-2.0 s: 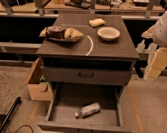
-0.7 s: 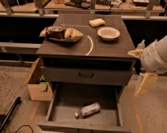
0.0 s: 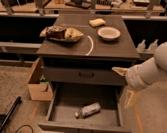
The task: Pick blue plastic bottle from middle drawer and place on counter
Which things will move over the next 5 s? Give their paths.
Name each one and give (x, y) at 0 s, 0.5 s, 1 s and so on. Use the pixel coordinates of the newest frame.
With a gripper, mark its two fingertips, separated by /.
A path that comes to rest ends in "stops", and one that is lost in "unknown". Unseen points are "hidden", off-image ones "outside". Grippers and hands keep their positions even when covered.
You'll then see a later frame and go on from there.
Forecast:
robot gripper with yellow fingers: (112, 69)/(126, 108) (111, 70)/(125, 109) (110, 71)/(124, 110) (102, 77)/(116, 112) (94, 84)/(107, 115) (91, 87)/(104, 116) (87, 90)/(100, 117) (87, 91)/(100, 117) (87, 90)/(99, 115) (86, 93)/(98, 116) (85, 96)/(97, 119)

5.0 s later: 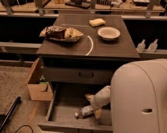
clear plastic bottle with blue label: (88, 110) (88, 110) (88, 111) (91, 112) (97, 110) (102, 105) (108, 100) (113, 87) (115, 72) (113, 59) (109, 48)
robot gripper with yellow fingers: (85, 96)/(97, 119) (85, 102)/(93, 117) (85, 106)/(90, 116) (89, 106)/(95, 117) (96, 103)/(101, 116) (103, 98)/(106, 112) (110, 92)/(112, 108) (115, 79)/(117, 96) (116, 64)/(119, 81) (114, 50)/(118, 67) (109, 40)/(113, 55)

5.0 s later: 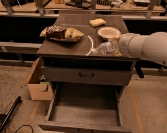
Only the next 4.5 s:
clear plastic bottle with blue label: (109, 48) (100, 44) (95, 41) (92, 40) (93, 42) (95, 42) stops
robot gripper with yellow fingers: (109, 40)/(113, 55) (101, 36)/(105, 50) (96, 33)/(100, 48) (93, 31)/(97, 46) (90, 22)/(97, 51) (91, 20)/(97, 50) (91, 19)/(97, 50) (92, 19)/(98, 50) (93, 19)/(99, 50) (107, 18)/(114, 53)

